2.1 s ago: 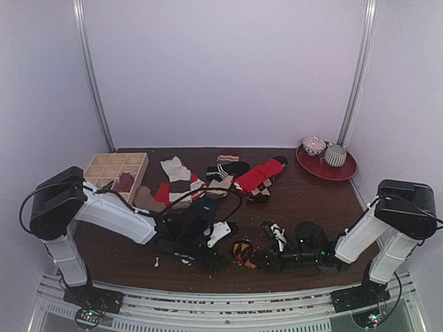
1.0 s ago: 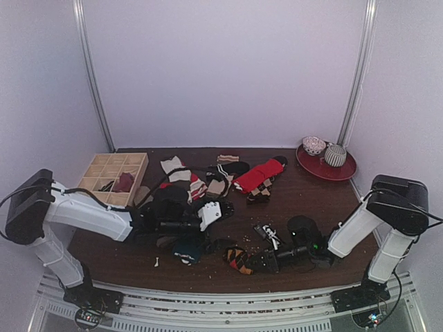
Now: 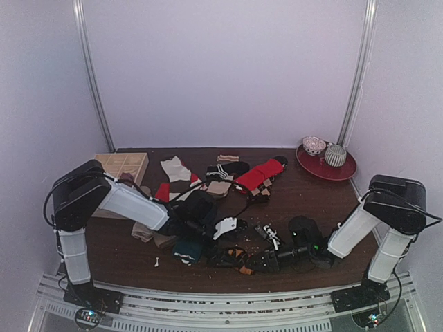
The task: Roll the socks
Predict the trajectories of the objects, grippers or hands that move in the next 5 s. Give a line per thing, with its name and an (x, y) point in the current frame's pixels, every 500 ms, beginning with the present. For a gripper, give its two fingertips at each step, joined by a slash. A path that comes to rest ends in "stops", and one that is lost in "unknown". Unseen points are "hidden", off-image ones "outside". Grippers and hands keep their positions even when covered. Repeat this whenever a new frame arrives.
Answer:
rolled orange, red and black argyle socks: (239, 260) (239, 260) (240, 260) (240, 260) (239, 260) (239, 260) (239, 260) (239, 260) (240, 258) (243, 252) (224, 208)
left gripper: (236, 264)/(239, 250) (238, 266)/(244, 250) (239, 266)/(245, 252) (240, 266)/(246, 253) (239, 257)/(248, 253) (239, 260)/(248, 253) (238, 263)/(247, 252) (237, 263)/(246, 252) (237, 260)/(246, 250) (239, 254)/(246, 246) (222, 211)/(227, 204)
right gripper: (244, 266)/(245, 261) (244, 266)/(245, 261) (244, 266)/(245, 261) (244, 266)/(245, 261) (244, 266)/(245, 261) (244, 266)/(245, 261) (244, 266)/(245, 261) (244, 266)/(245, 261) (248, 265)/(248, 259) (258, 259)/(257, 252) (273, 239)/(273, 235)

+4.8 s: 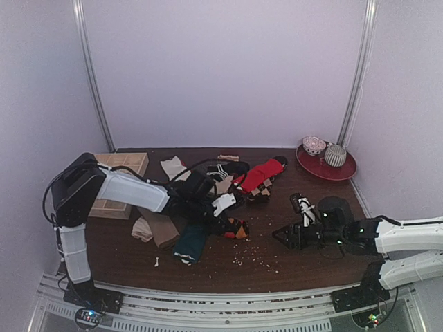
rolled orange, red and black argyle socks: (236, 229) (196, 163) (126, 157) (115, 161) (104, 164) (106, 165) (108, 169) (110, 169) (113, 166) (116, 165) (118, 164)
left gripper: (235, 231)/(240, 224) (194, 167)/(197, 159) (130, 165)/(124, 158) (119, 166)/(112, 162) (108, 169)/(103, 165) (109, 169)/(104, 166) (111, 174)/(108, 170) (113, 174)/(112, 169) (115, 171)/(117, 166) (118, 170)/(121, 165) (119, 169)/(123, 164)
right gripper: (273, 236)/(273, 232) (274, 245)/(274, 241) (267, 252)/(267, 249) (264, 253)/(264, 250) (264, 253)/(264, 250) (261, 253)/(261, 250) (260, 253)/(260, 249) (261, 254)/(261, 250) stops

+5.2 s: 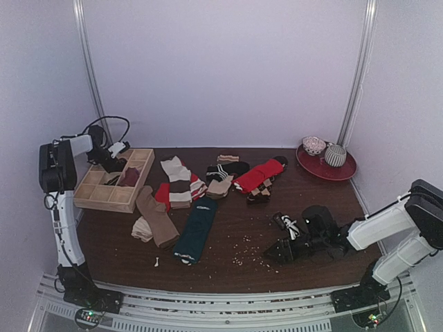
right gripper: (263, 255)/(263, 252) (266, 255)/(266, 251) (268, 254)/(268, 250) (268, 254)/(268, 251) (269, 255)/(269, 252) stops

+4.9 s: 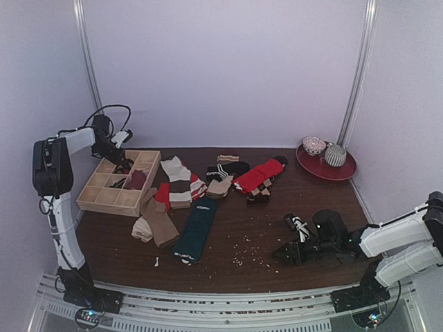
dark teal socks: (196, 230) (196, 230) (196, 230) (196, 230) (196, 230) (196, 230) (196, 230) (197, 230) (213, 234) (224, 239) (224, 240)
left gripper: (126, 169)/(129, 167) (127, 171)/(130, 167) (127, 173)/(130, 168) (124, 156)/(128, 148) (122, 134)/(128, 120) (146, 183)/(156, 166) (141, 197)/(149, 177) (144, 198)/(153, 178) (170, 228)/(177, 214) (204, 265)/(207, 260) (219, 272)/(220, 265)
right gripper: (272, 256)/(272, 252) (272, 256)/(272, 253) (272, 256)/(272, 253) (271, 248)/(271, 245) (263, 238)/(263, 234) (209, 255)/(208, 249) (185, 273)/(181, 257) (184, 266)/(182, 257) (209, 266)/(208, 261) (221, 268)/(219, 264) (221, 269)/(220, 265)

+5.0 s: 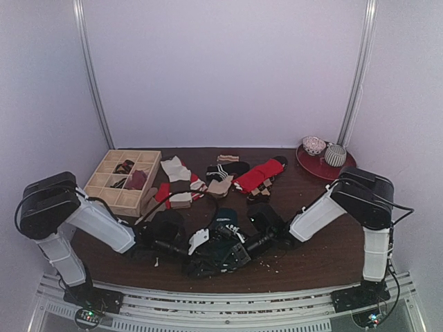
dark teal socks: (224, 240) (224, 240) (223, 240) (220, 240) (219, 240) (220, 240) (220, 246) (220, 249) stops
left gripper: (219, 273)/(220, 265) (218, 272)/(220, 266) (217, 270)/(219, 266) (216, 270)/(217, 267) (215, 270)/(217, 267) (203, 271)/(207, 266) (211, 277)/(211, 269) (216, 281)/(216, 272) (218, 281)/(219, 275) stops
right gripper: (221, 269)/(220, 265) (221, 269)/(220, 265) (223, 269)/(221, 265) (228, 281)/(227, 266) (220, 273)/(219, 262) (229, 273)/(222, 263) (227, 276)/(223, 270) (226, 278)/(224, 274) (231, 274)/(230, 267) (235, 274)/(234, 264) (231, 282)/(229, 271)

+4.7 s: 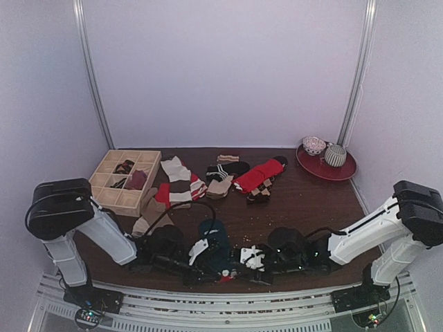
dark teal socks: (217, 250) (217, 250) (217, 250) (207, 250) (214, 255) (216, 256) stops
left gripper: (219, 279)/(220, 275) (219, 279)/(220, 275) (219, 279)/(220, 275) (215, 281)/(217, 276) (206, 279)/(208, 273) (207, 289)/(208, 279) (211, 288)/(212, 279) (214, 288)/(215, 281) (216, 288)/(217, 284) stops
right gripper: (235, 277)/(233, 266) (228, 286)/(226, 275) (228, 289)/(226, 278) (218, 281)/(217, 273) (224, 286)/(221, 278) (224, 286)/(220, 280) (223, 286)/(219, 280) (226, 283)/(223, 275) (228, 284)/(226, 273) (224, 293)/(222, 281) (223, 292)/(221, 283)

